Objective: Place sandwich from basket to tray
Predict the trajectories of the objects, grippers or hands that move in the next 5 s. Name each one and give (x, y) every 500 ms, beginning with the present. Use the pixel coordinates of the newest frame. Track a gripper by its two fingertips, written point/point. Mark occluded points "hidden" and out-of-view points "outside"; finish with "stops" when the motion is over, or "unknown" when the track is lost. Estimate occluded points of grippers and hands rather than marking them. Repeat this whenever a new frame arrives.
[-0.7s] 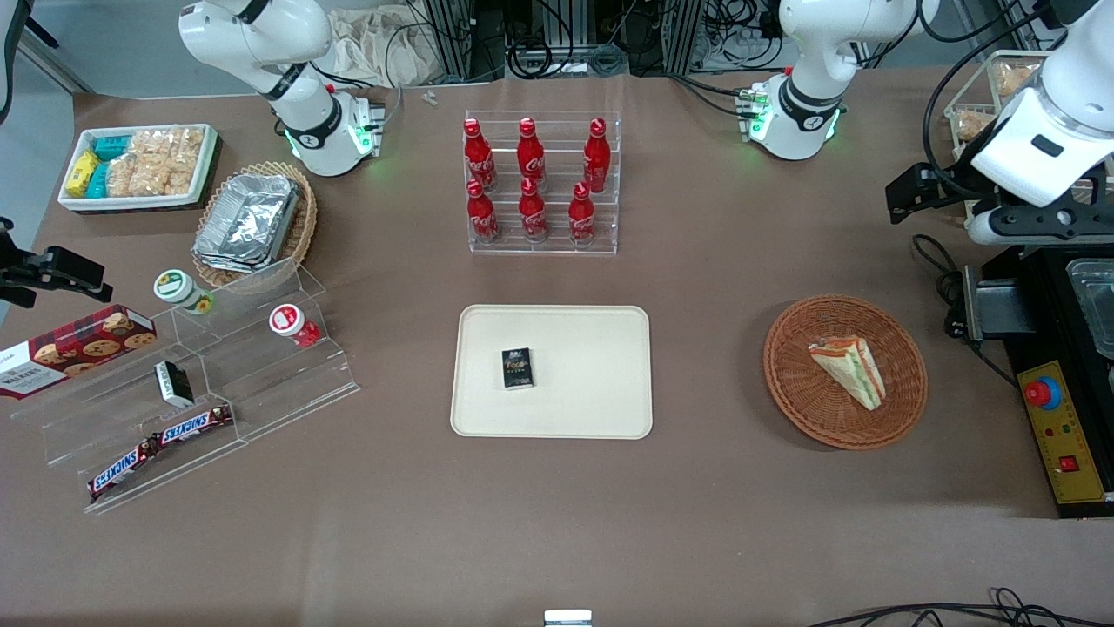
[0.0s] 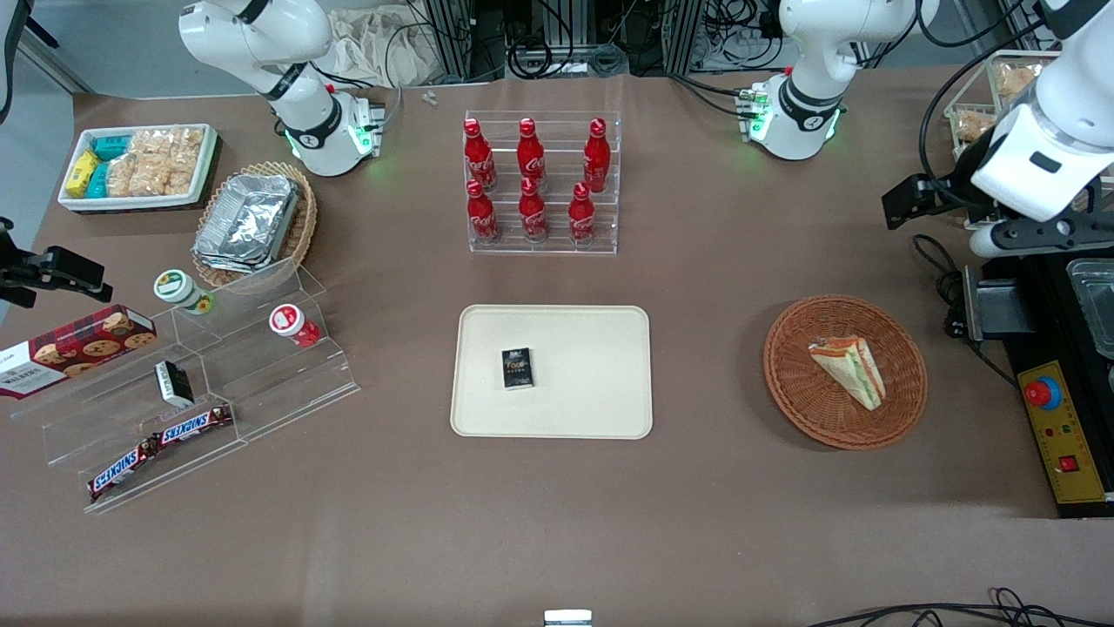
wrapped triangular sandwich: (849, 369) (849, 369) (849, 369) (849, 369) (849, 369) (849, 369) (849, 369) (849, 369) (858, 368) (852, 356) (795, 342)
gripper: (891, 235)/(964, 227) (886, 264)/(952, 249) (879, 307)/(935, 287) (861, 342)/(906, 316) (849, 364)/(888, 337) (841, 378)/(877, 350) (839, 380)/(873, 354) (839, 379)/(864, 359) (849, 378)/(860, 370) (866, 355)/(876, 348) (765, 333)/(778, 329)

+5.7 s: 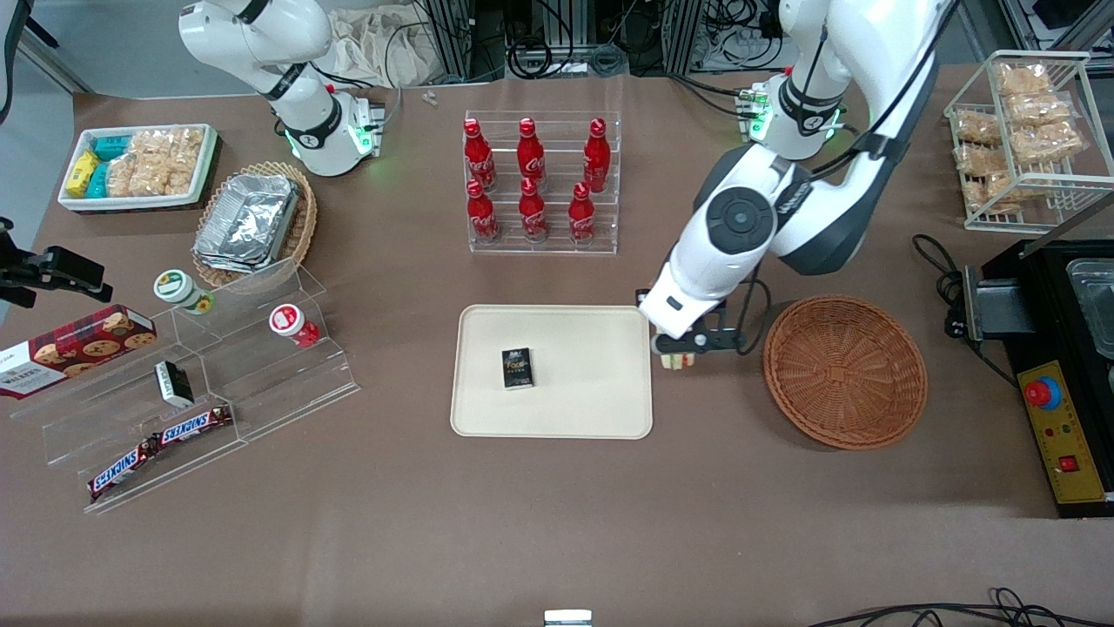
wrapped triangular sandwich: (675, 333) (652, 352) (631, 370) stops
gripper: (661, 319)/(675, 318) (626, 333)/(640, 334) (620, 361)/(633, 361) (617, 366)/(630, 366) (611, 367)/(638, 368) (602, 369)/(648, 370) (608, 386)/(657, 385) (654, 369)/(709, 359) (762, 329)/(824, 321) (844, 289)/(912, 278) (879, 243)/(949, 232)

